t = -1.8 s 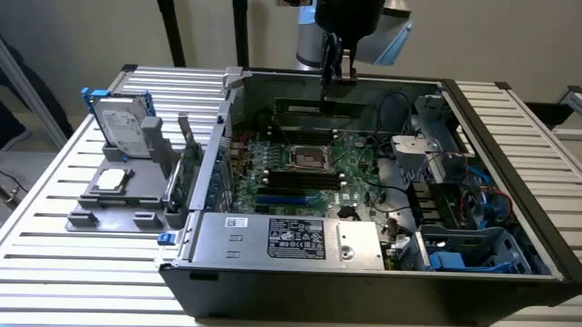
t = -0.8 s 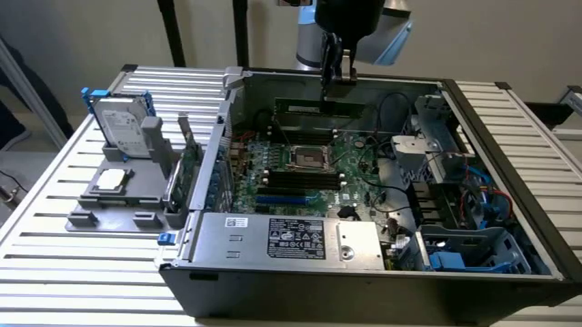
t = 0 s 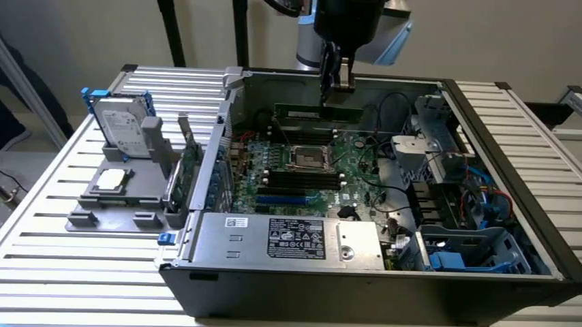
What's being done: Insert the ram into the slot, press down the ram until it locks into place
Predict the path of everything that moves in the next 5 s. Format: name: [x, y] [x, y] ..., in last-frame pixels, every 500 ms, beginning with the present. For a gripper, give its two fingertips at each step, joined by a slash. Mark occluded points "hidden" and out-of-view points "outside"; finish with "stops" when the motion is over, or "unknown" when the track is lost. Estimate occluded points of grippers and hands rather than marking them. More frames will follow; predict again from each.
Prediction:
green RAM stick: [318, 114] [317, 118] [316, 123] [315, 128] [314, 132] [313, 137] [312, 141] [311, 145] [310, 150] [309, 154] [308, 158]
gripper: [328, 106]/[328, 107] [327, 110]/[327, 111] [325, 115]/[326, 116] [324, 119]/[325, 120] [323, 123]/[323, 124] [322, 127]/[322, 128] [320, 131]/[321, 132] [319, 135]/[319, 136] [318, 139]/[318, 140] [316, 143]/[316, 144] [315, 147]/[315, 149]

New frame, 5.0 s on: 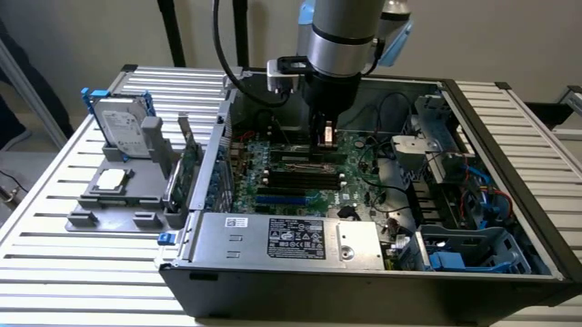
green RAM stick: [308, 158] [307, 163] [306, 166] [306, 170] [305, 173] stops
gripper: [315, 147]/[315, 149] [313, 152]/[313, 153] [312, 155]/[312, 157] [311, 159]/[311, 160] [310, 162]/[311, 164] [310, 165]/[310, 167] stops

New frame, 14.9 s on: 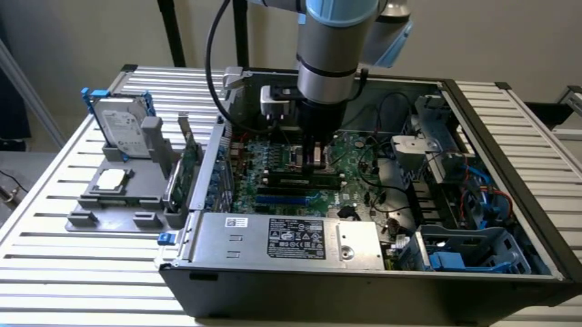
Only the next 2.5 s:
gripper: [306, 164]/[306, 164] [305, 165]/[306, 165] [305, 166]/[305, 167] [306, 162]/[306, 162] [310, 154]/[310, 154] [313, 150]/[313, 150]

